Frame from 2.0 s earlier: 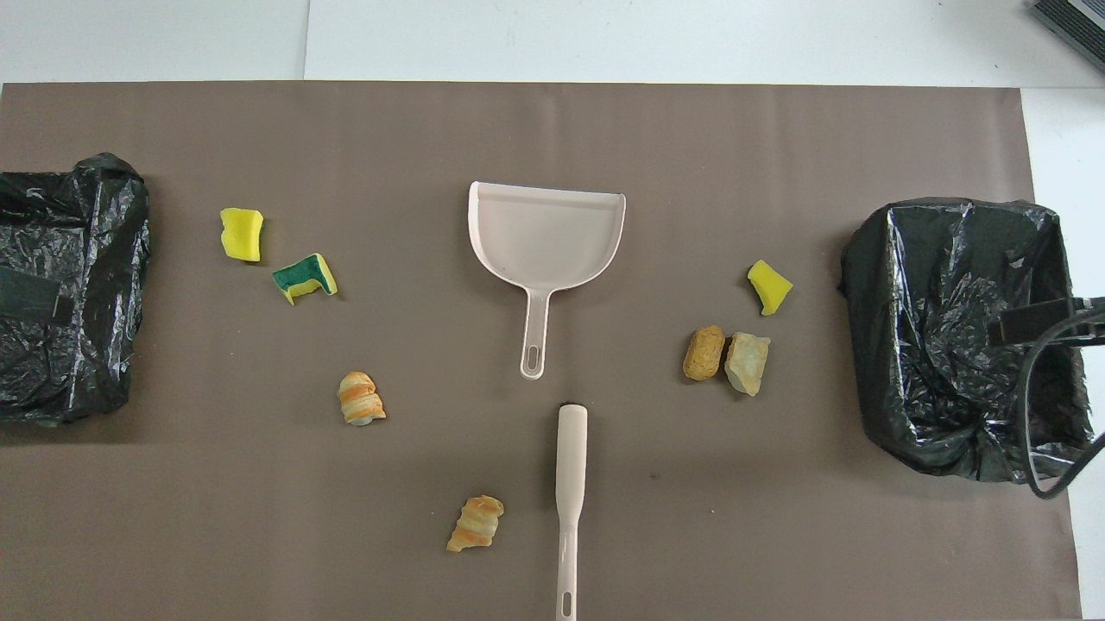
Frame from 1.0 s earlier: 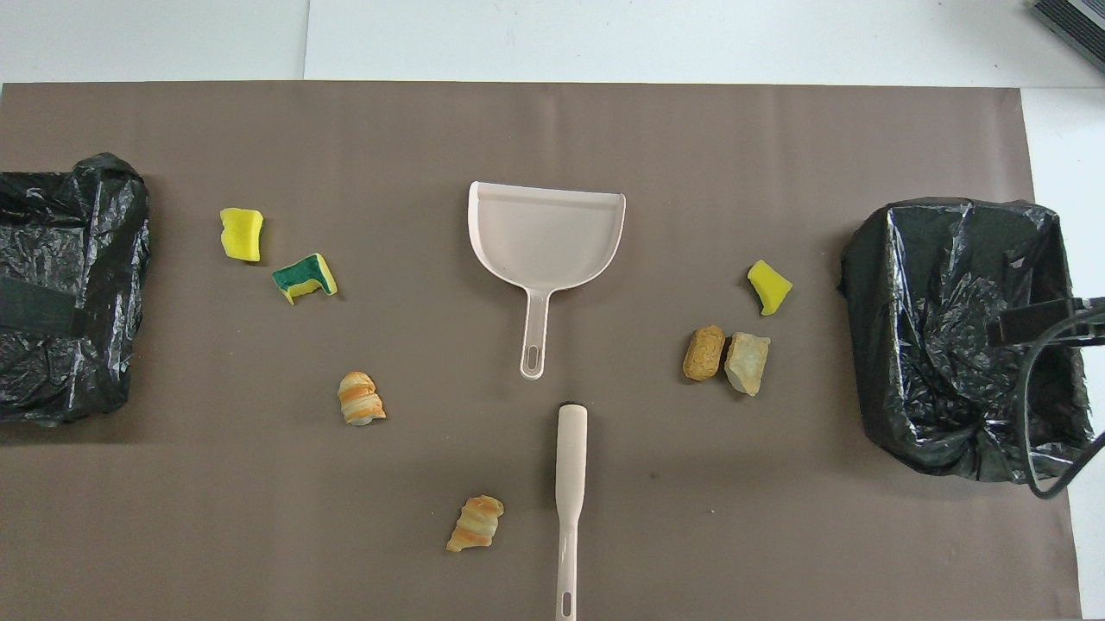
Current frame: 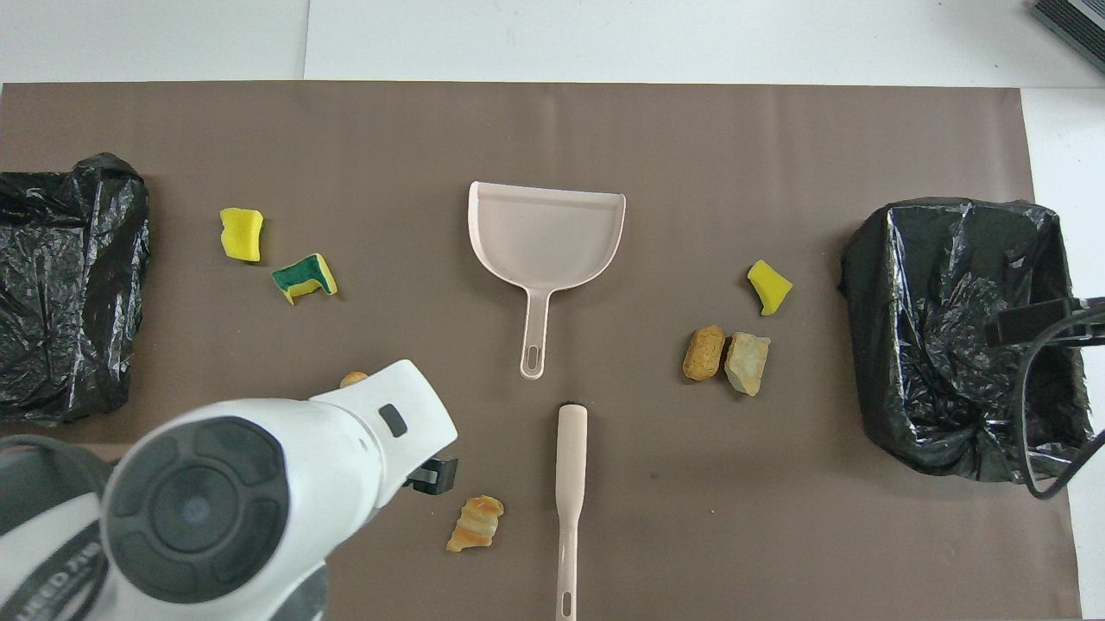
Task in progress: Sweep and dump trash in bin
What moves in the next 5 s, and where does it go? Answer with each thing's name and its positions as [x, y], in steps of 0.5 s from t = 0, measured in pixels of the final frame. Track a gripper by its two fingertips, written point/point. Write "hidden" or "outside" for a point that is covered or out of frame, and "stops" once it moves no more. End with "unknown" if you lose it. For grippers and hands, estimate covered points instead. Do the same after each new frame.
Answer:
beige hand brush: [570, 512] [570, 512] [570, 512] [570, 509] [570, 506] [563, 500] [556, 495] [550, 494] [543, 494] [536, 496] [513, 495]
robot's left gripper: [425, 459]/[337, 442] [558, 546]/[484, 527] [612, 600]/[548, 578] [606, 582]/[545, 561] [577, 562]/[547, 553] [550, 539]/[540, 537] [546, 539]/[537, 537] [538, 541]/[527, 539] [539, 538]/[514, 531] [533, 534]/[516, 529] [506, 540]/[489, 533]
robot's right gripper: [1092, 332]/[995, 335] [1092, 332]/[995, 334] [1094, 332]/[997, 334] [1085, 334]/[987, 341] [1037, 332]/[941, 336] [985, 319]/[892, 320] [965, 313]/[875, 313] [880, 293]/[800, 290] [874, 296]/[795, 292] stops

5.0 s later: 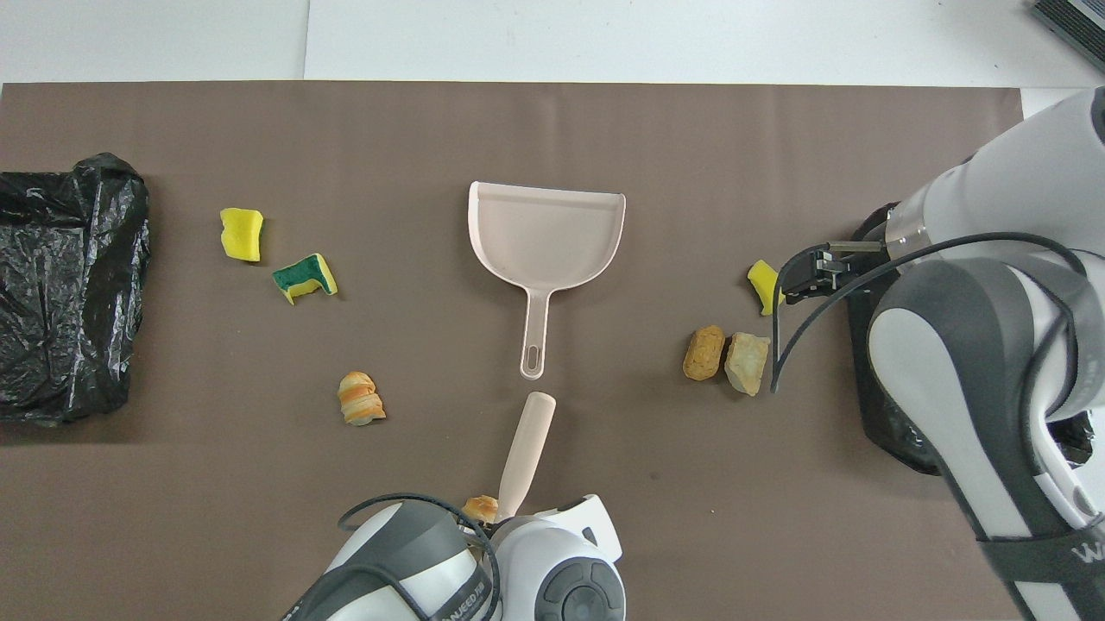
beige dustpan: [546, 259] [546, 259] [546, 259] [546, 259] [546, 259] [554, 260] [553, 249] [573, 303] [580, 352] [575, 367] [572, 375]
beige hand brush: [513, 493] [487, 522] [450, 547] [379, 468] [304, 368] [216, 276] [177, 235] [194, 251] [229, 294] [245, 336] [245, 373]
yellow sponge piece: [242, 233] [242, 233] [242, 233] [242, 233] [242, 233] [242, 233] [242, 233] [251, 245] [284, 282] hidden hidden
green and yellow sponge piece: [304, 278] [304, 278] [304, 278] [304, 278] [304, 278] [304, 278] [304, 278] [304, 278] [323, 285] [338, 289] [340, 288]
plump striped croissant piece: [361, 398] [361, 398] [361, 398] [346, 389] [311, 367] [299, 359] stops
tapered croissant piece: [477, 523] [466, 512] [454, 500] [402, 431] [359, 363] [344, 338] stops
robot's left gripper: [508, 537]/[491, 530] [500, 607]/[485, 595] outside/[426, 619] [352, 509]/[336, 500] [299, 401]/[282, 392] [204, 314]/[185, 305] [152, 264]/[134, 255] [173, 281]/[157, 272] [221, 332]/[205, 322] [258, 374]/[237, 371] [262, 404]/[242, 408]
robot's right gripper: [869, 298]/[791, 294] [798, 310]/[722, 302] [662, 330]/[595, 307] [554, 341]/[492, 319] [568, 344]/[506, 330] [552, 349]/[527, 344] [580, 330]/[556, 332] [690, 369]/[673, 386] [695, 399]/[687, 421] [688, 398]/[680, 420] [682, 409]/[674, 431]

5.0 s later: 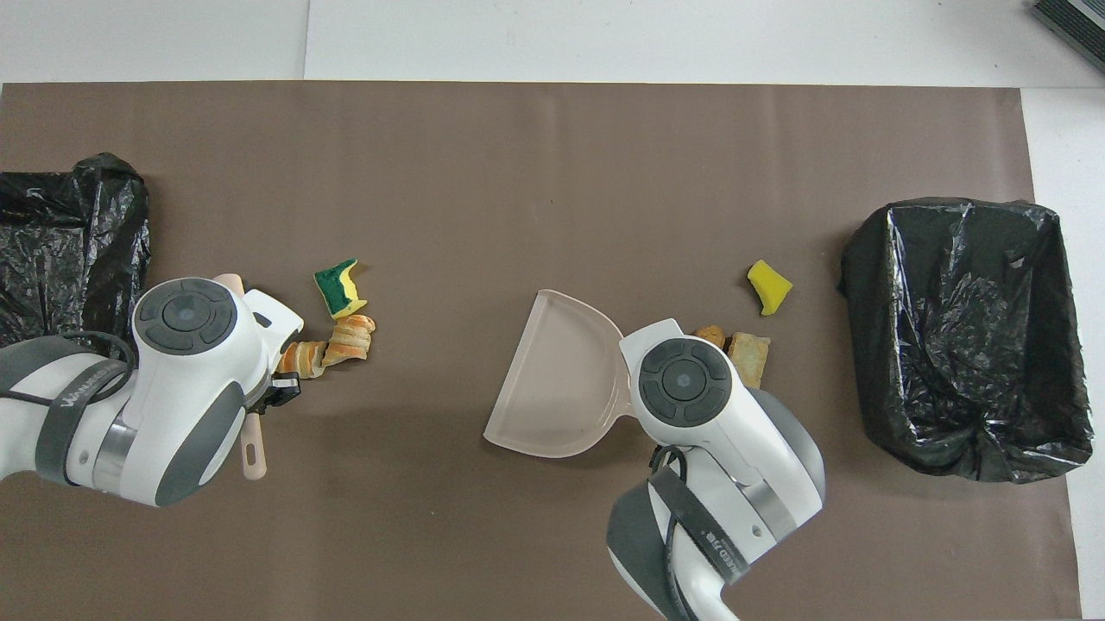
beige hand brush: [245, 376] [267, 382] [367, 410] [462, 436] [481, 411] [403, 336] [390, 324] [464, 373] [496, 416] [497, 451] [470, 479]
yellow sponge piece: hidden hidden [403, 351] [475, 373] hidden [543, 414] [540, 415] [543, 419] [554, 424] stops
green and yellow sponge piece: [340, 288] [345, 288] [395, 292] [451, 302] [452, 302] [452, 302] [476, 316] [522, 346] [553, 366] [547, 372] [525, 374]
plump striped croissant piece: [300, 359] [317, 362] [418, 375] [515, 389] [582, 388] [581, 389] [578, 393] [581, 397] [591, 403] stops
tapered croissant piece: [349, 338] [358, 337] [434, 326] [500, 331] [512, 327] [514, 330] [531, 336] [566, 349] [588, 356] [597, 359] [597, 359]
robot's left gripper: [259, 406]/[239, 410] [275, 411]/[256, 412] [376, 441]/[358, 440] [470, 474]/[452, 472] [512, 459]/[493, 457] [400, 360]/[381, 357] [371, 349]/[354, 343] [476, 410]/[460, 401] [506, 449]/[489, 442] [479, 483]/[460, 479] [463, 509]/[443, 506]

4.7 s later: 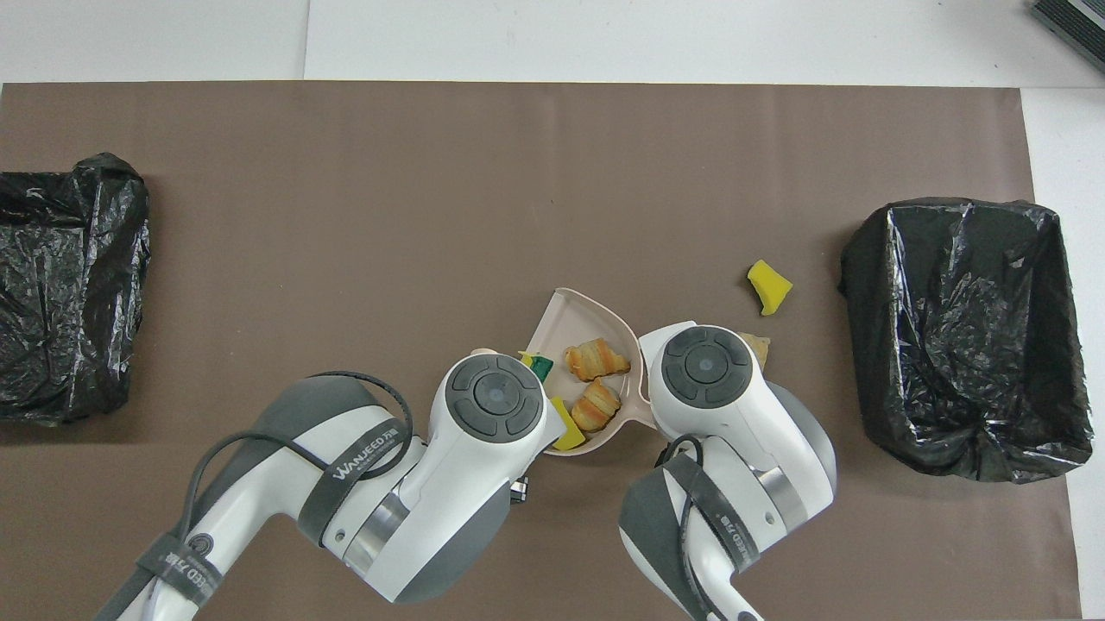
beige dustpan: [585, 374] [587, 373] [611, 358] [743, 304] [888, 267] [1041, 296] [1103, 337] [1103, 348] [1103, 330] [1103, 270] [915, 183]
beige hand brush: [487, 466] [459, 493] [474, 527] [502, 540] [525, 551] stops
yellow sponge piece: [559, 424] [556, 421] [580, 403] [705, 356] [845, 324] [1003, 351] [1068, 389] [998, 373] stops
green and yellow sponge piece: [530, 371] [523, 375] [549, 357] [672, 302] [810, 265] [964, 293] [1004, 332] [959, 335] stops
plump striped croissant piece: [596, 405] [598, 404] [623, 388] [752, 338] [895, 304] [1048, 331] [1103, 368] [1034, 363] [1026, 361] [1026, 361] hidden
tapered croissant piece: [597, 359] [599, 358] [625, 343] [753, 287] [895, 249] [1047, 274] [1102, 313] [1017, 322] [1005, 321] stops
robot's left gripper: [472, 494]/[453, 491] [455, 541]/[435, 539] [489, 579]/[470, 582] [538, 596]/[519, 598] [536, 595]/[517, 597] [560, 556]/[494, 557] [471, 436]/[386, 428] [305, 373]/[201, 353] [211, 362]/[103, 339] [184, 356]/[76, 337] [170, 353]/[62, 336]
robot's right gripper: [689, 420]/[680, 441] [690, 420]/[680, 441] [716, 407]/[706, 427] [827, 355]/[816, 378] [1033, 325]/[1022, 349] outside outside outside outside outside [1040, 277]/[1011, 296]

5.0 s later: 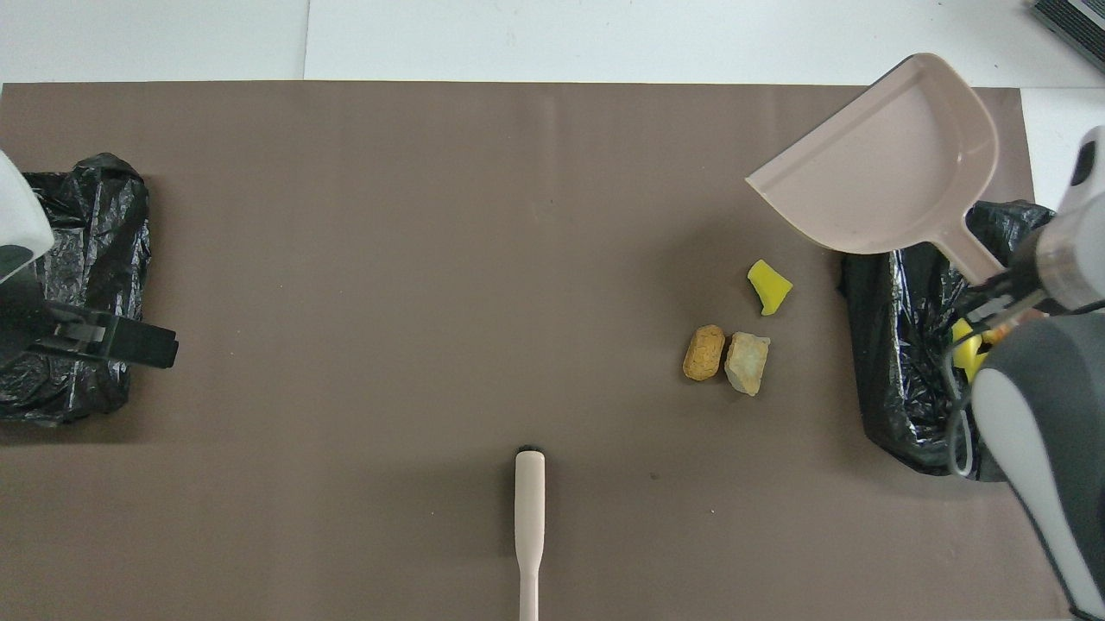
beige dustpan: [896, 174] [748, 197] [555, 248] [523, 254] [521, 262] stops
robot's left gripper: [166, 352]/[57, 336] [123, 344]/[12, 335] [123, 344]/[13, 335] [123, 344]/[13, 335] [123, 344]/[13, 335] [123, 344]/[13, 335] [123, 344]/[13, 336] [138, 340]/[28, 329] [262, 308]/[164, 289] [343, 315]/[256, 293] [344, 316]/[258, 295]
robot's right gripper: [1005, 277]/[976, 295] [689, 321]/[664, 324] [546, 350]/[522, 349] [522, 348]/[499, 346] [538, 349]/[486, 347] [615, 340]/[543, 333] [650, 501]/[569, 497] [621, 596]/[546, 586] [575, 606]/[505, 594] [564, 615]/[497, 606] [540, 614]/[518, 611]

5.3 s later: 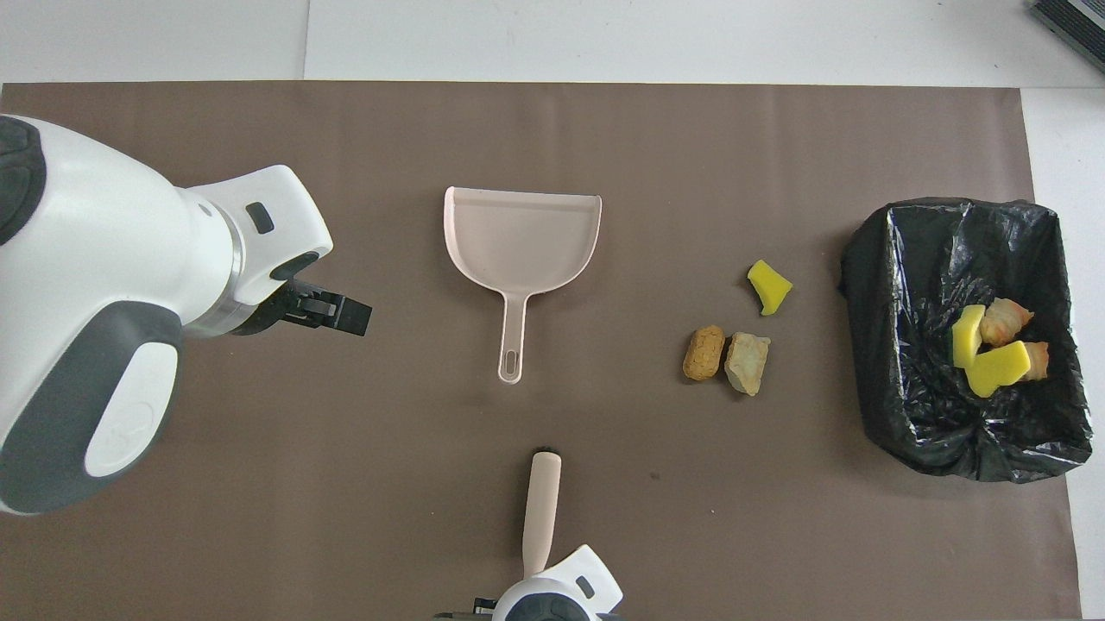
beige dustpan: [521, 264] [521, 264] [521, 264] [521, 264] [524, 263] [517, 264] [483, 271] [443, 308] [427, 335] [425, 350] [470, 385]
beige hand brush: [535, 554] [537, 554] [595, 532] [681, 477] [759, 388] [814, 297] [833, 268] [782, 328] [733, 360] [692, 365] [751, 438]
small yellow sponge wedge: [768, 286] [768, 286] [768, 286] [768, 286] [768, 286] hidden [768, 286] [746, 305] [706, 325] [668, 334] [692, 326]
golden brown nugget: [703, 352] [703, 352] [703, 352] [703, 352] [703, 352] [703, 352] [703, 352] [697, 353] [661, 365] [610, 382] [608, 383]
pale bread chunk: [746, 362] [746, 362] [746, 362] [746, 362] [746, 362] [746, 362] [746, 362] hidden hidden [666, 402] [677, 416]
robot's left gripper: [350, 317]/[265, 295] [432, 323]/[352, 306] [530, 331]/[463, 317] [535, 330]/[472, 316] [526, 330]/[487, 321] [505, 335]/[484, 328] [424, 336]/[407, 320] [344, 358]/[335, 337] [333, 379]/[328, 356] [338, 387]/[334, 365] [382, 403]/[381, 380]
robot's right gripper: [539, 613]/[520, 611] [548, 614]/[528, 611] [606, 596]/[585, 594] [712, 544]/[691, 547] [807, 438]/[790, 451] [887, 307]/[870, 320] [849, 320]/[829, 326] [794, 386]/[775, 390] [681, 431]/[662, 432] [763, 417]/[742, 416] [759, 488]/[739, 486]

